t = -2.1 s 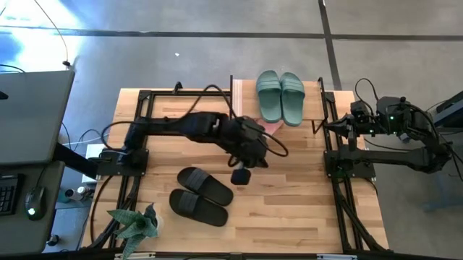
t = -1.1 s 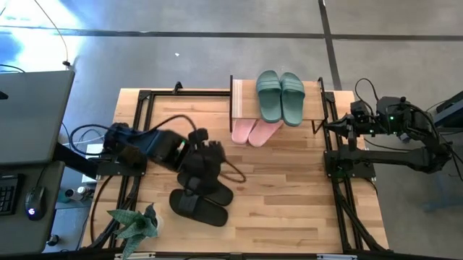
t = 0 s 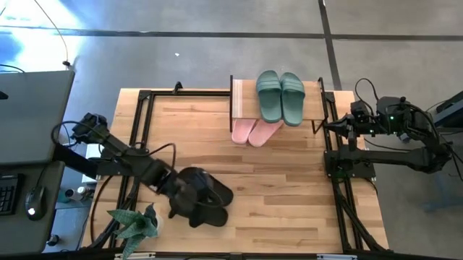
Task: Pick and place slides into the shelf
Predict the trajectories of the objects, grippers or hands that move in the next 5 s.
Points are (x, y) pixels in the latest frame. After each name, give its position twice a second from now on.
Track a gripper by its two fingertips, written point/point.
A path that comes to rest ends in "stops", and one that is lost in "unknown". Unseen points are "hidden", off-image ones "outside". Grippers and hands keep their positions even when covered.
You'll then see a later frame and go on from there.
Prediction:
robot's left gripper: (217, 204)/(217, 205) (191, 194)/(191, 194) (194, 203)/(194, 203) (195, 208)/(195, 208) (190, 204)/(198, 209) (188, 211)/(196, 215) (183, 202)/(190, 207) (178, 196)/(185, 201) (182, 197)/(182, 198) (184, 195)/(184, 195) (200, 197)/(200, 197)

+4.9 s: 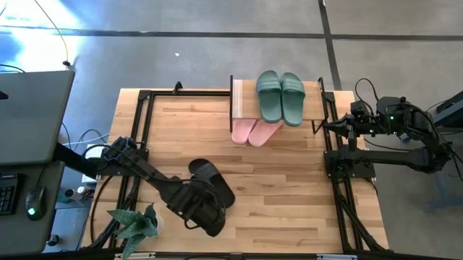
black slide sandal: (200, 209) (229, 206) (258, 202) (280, 196) (277, 181) (274, 169) (275, 166) (277, 163) stops
robot's left gripper: (196, 198)/(196, 198) (227, 192)/(227, 192) (258, 180)/(258, 180) (280, 178)/(280, 178) (279, 167)/(279, 167) (277, 156)/(277, 156) (280, 154)/(279, 154) (280, 149)/(280, 149) (280, 149)/(280, 150) (279, 149)/(279, 151) (280, 151)/(279, 155)

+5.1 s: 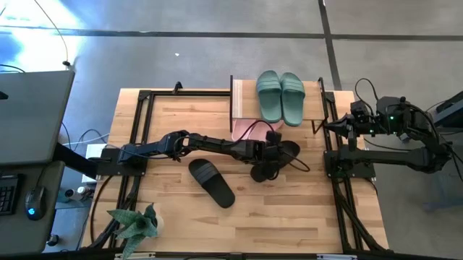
robot's left gripper: (280, 149)/(279, 154) (280, 146)/(278, 154) (279, 147)/(277, 156) (276, 150)/(274, 160) (273, 152)/(271, 162) (269, 154)/(268, 164) (266, 156)/(265, 167) (266, 158)/(266, 169) (263, 162)/(262, 173) (252, 163)/(252, 175) (233, 155)/(234, 168)

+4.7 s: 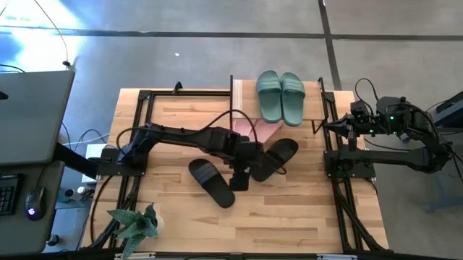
robot's left gripper: (248, 166)/(247, 178) (225, 153)/(228, 165) (223, 161)/(225, 174) (213, 149)/(215, 159) (204, 161)/(207, 168) (203, 167)/(206, 174) (206, 171)/(209, 178) (210, 175)/(212, 182) (210, 177)/(212, 184) (209, 174)/(210, 181) (207, 172)/(209, 180)

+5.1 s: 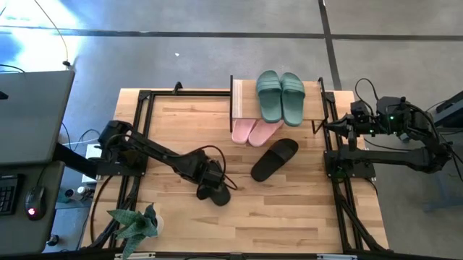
black slide sandal: (209, 180) (207, 176) (205, 172) (204, 169) (204, 169) (221, 172) (248, 178) (276, 183) (289, 191) (279, 193) (277, 186)
robot's left gripper: (207, 170)/(208, 177) (203, 157)/(205, 164) (204, 157)/(205, 165) (204, 154)/(205, 161) (205, 158)/(205, 160) (209, 161)/(209, 161) (235, 155)/(235, 155) (280, 162)/(280, 162) (294, 176)/(294, 176) (288, 182)/(288, 182) (285, 178)/(285, 178)

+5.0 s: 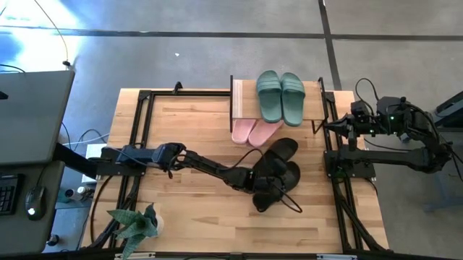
robot's left gripper: (285, 178)/(285, 178) (286, 178)/(285, 180) (288, 179)/(286, 183) (287, 179)/(283, 186) (280, 179)/(276, 187) (277, 179)/(276, 190) (274, 181)/(274, 194) (259, 138)/(258, 151) (227, 107)/(225, 119) (206, 116)/(203, 127) (177, 110)/(177, 119)

